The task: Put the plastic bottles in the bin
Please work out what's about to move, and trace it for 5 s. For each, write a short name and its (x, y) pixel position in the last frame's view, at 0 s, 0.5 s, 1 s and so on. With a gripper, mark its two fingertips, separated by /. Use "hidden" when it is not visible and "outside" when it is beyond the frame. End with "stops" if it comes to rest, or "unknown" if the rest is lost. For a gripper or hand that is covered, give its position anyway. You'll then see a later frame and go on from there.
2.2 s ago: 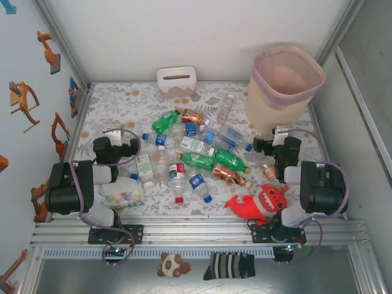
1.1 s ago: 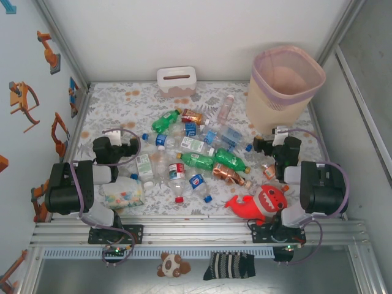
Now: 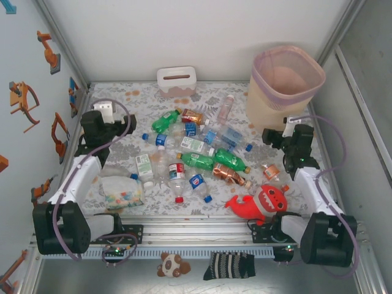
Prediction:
clear bottle with orange label and cap: (274, 175) (274, 175) (274, 175) (274, 175) (275, 174) (275, 169) (275, 153) (275, 119) (284, 86) (283, 77) (274, 85)
robot's left gripper: (110, 117)/(132, 117) (116, 127)/(137, 129) (114, 128)/(135, 130) (113, 129)/(134, 130) (112, 129)/(133, 130) stops
robot's right gripper: (267, 130)/(285, 132) (263, 143)/(279, 147) (255, 157)/(272, 156) (256, 164)/(273, 161) (261, 167)/(275, 162) (262, 165)/(275, 160) (261, 141)/(275, 138) (263, 101)/(279, 99) (276, 59)/(294, 59) (273, 60)/(288, 60) (262, 76)/(276, 76)

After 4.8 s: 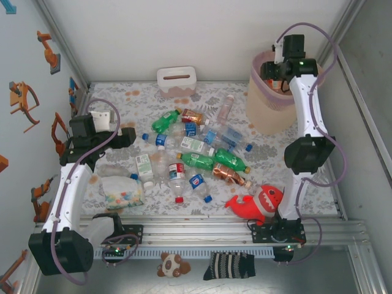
robot's left gripper: (111, 131)/(132, 132) (111, 131)/(132, 132) (112, 132)/(132, 132) (113, 132)/(133, 133) (113, 132)/(133, 133) (113, 132)/(133, 133) (114, 134)/(134, 134) (122, 143)/(141, 142) (130, 156)/(146, 149) (135, 158)/(150, 152) (136, 160)/(151, 155)
robot's right gripper: (265, 72)/(279, 72) (259, 76)/(272, 78) (256, 77)/(268, 81) (255, 95)/(267, 98) (256, 91)/(272, 93) (266, 73)/(284, 75) (269, 75)/(288, 77) (267, 96)/(285, 98) (270, 113)/(289, 114) stops

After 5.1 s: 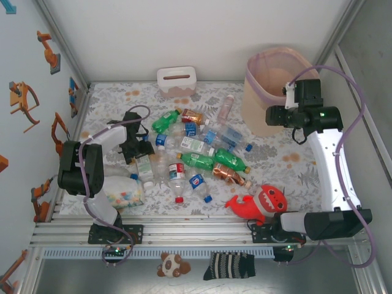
square bottle with white label and cap: (145, 170) (146, 156) (147, 142) (156, 131) (172, 123) (187, 114) (196, 109) (200, 105) (204, 101) (235, 83) (271, 65)
robot's left gripper: (136, 161)/(150, 156) (136, 157)/(148, 153) (133, 131)/(146, 127) (153, 105)/(164, 105) (178, 93)/(188, 97) (189, 92)/(200, 98) (190, 90)/(201, 97) (187, 91)/(198, 98) (175, 90)/(190, 98) (172, 96)/(188, 104) (171, 102)/(187, 110)
robot's right gripper: (270, 116)/(289, 117) (271, 116)/(289, 117) (271, 110)/(289, 111) (247, 106)/(261, 101) (216, 115)/(226, 105) (192, 120)/(203, 109) (192, 114)/(201, 106) (192, 114)/(199, 107) (202, 104)/(211, 98) (229, 82)/(239, 79) (269, 62)/(279, 61)

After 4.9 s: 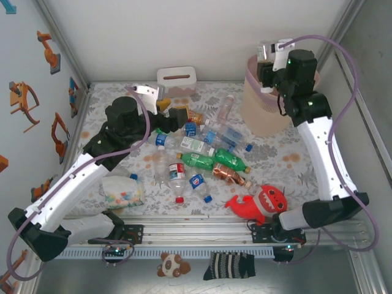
square bottle with white label and cap: (266, 66) (279, 70) (277, 81) hidden hidden hidden hidden hidden hidden hidden hidden
robot's left gripper: (171, 100)/(188, 108) (169, 107)/(185, 115) (166, 110)/(182, 117) (161, 111)/(178, 118) (158, 113)/(176, 119) (158, 114)/(176, 120) (159, 117)/(176, 123) (157, 118)/(175, 122) (146, 131)/(164, 131) (152, 154)/(167, 153) (152, 166)/(165, 165)
robot's right gripper: (262, 64)/(273, 62) (281, 62)/(288, 64) (279, 82)/(284, 87) (276, 94)/(279, 100) (272, 95)/(276, 105) (275, 86)/(281, 100) (286, 69)/(291, 85) (291, 66)/(297, 81) (292, 79)/(302, 91) (287, 101)/(298, 112) (285, 105)/(296, 116)

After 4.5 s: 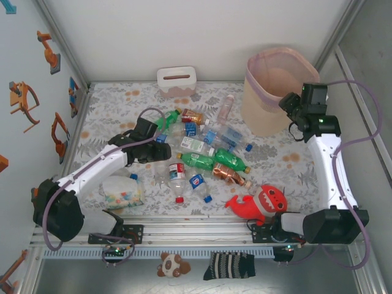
clear unlabelled bottle: (161, 167) (161, 167) (161, 167) (160, 167) (161, 159) (163, 144) (166, 132) (177, 136) (189, 140) (198, 135) (207, 123)
robot's left gripper: (152, 155)/(167, 153) (152, 166)/(165, 165) (152, 171)/(166, 170) (152, 175)/(165, 174) (151, 173)/(163, 172) (152, 156)/(163, 157) (169, 139)/(177, 144) (188, 138)/(191, 150) (195, 145)/(197, 158) (197, 146)/(198, 160) (191, 136)/(195, 159)
robot's right gripper: (287, 101)/(298, 112) (285, 105)/(296, 116) (284, 106)/(295, 116) (283, 107)/(293, 117) (283, 107)/(293, 118) (270, 107)/(282, 115) (247, 106)/(256, 105) (215, 122)/(219, 110) (200, 133)/(201, 118) (196, 127)/(197, 120) (198, 121)/(200, 115)

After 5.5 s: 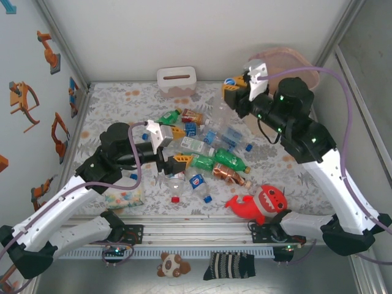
clear unlabelled bottle: (222, 104) (259, 76) (277, 74) (277, 83) hidden hidden hidden hidden hidden hidden hidden
beige bin with pink rim: (278, 92) (278, 92) (278, 92) (278, 92) (278, 92) (273, 97) stops
robot's left gripper: (185, 135)/(191, 158) (178, 137)/(186, 159) (174, 137)/(183, 158) (177, 137)/(187, 157) (182, 137)/(192, 155) (180, 135)/(191, 152) (173, 130)/(187, 145) (168, 129)/(183, 142) (164, 130)/(179, 140) (157, 143)/(174, 148) (160, 167)/(176, 168)
robot's right gripper: (224, 86)/(231, 81) (261, 53)/(269, 51) (280, 51)/(288, 50) (273, 70)/(280, 70) (263, 88)/(269, 87) (256, 102)/(261, 102) (253, 106)/(261, 105) (257, 88)/(266, 87) (259, 81)/(270, 80) (258, 89)/(268, 87) (257, 106)/(267, 104)

